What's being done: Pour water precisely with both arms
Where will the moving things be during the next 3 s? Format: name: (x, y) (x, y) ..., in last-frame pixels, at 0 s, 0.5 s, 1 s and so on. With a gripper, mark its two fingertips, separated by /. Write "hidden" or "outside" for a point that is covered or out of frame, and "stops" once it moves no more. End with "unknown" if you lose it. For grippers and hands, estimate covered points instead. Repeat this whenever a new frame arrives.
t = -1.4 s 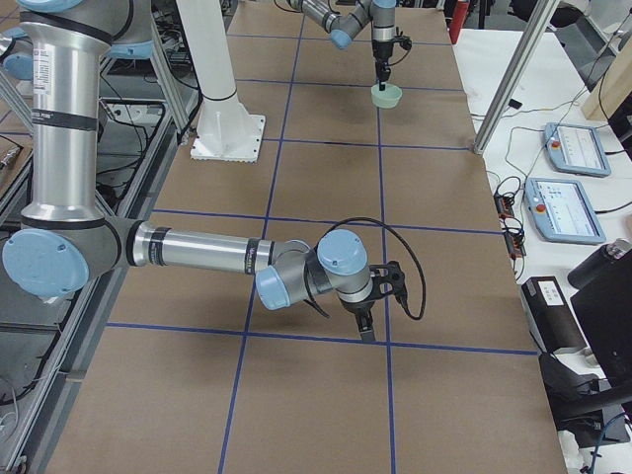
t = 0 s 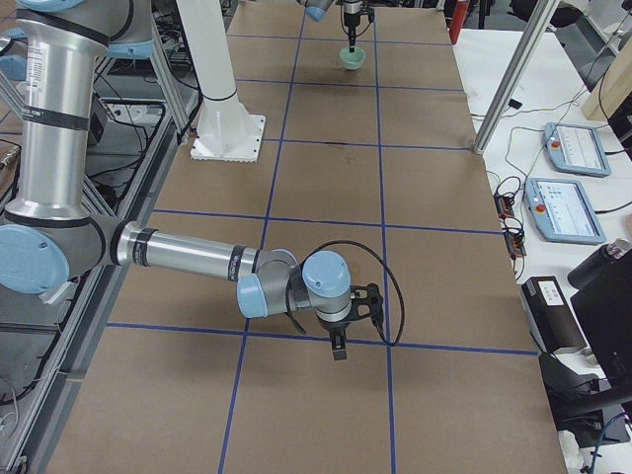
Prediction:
robot's left gripper: (347, 55)/(347, 55) (346, 55)/(346, 57) (353, 39)/(354, 47) (365, 11)/(363, 21) outside/(358, 3) outside/(350, 2) outside/(347, 1)
robot's right gripper: (337, 316)/(341, 351) (338, 316)/(342, 351) (337, 317)/(342, 352) (334, 325)/(337, 360) (345, 318)/(345, 353) (354, 280)/(352, 314) (353, 273)/(351, 306)

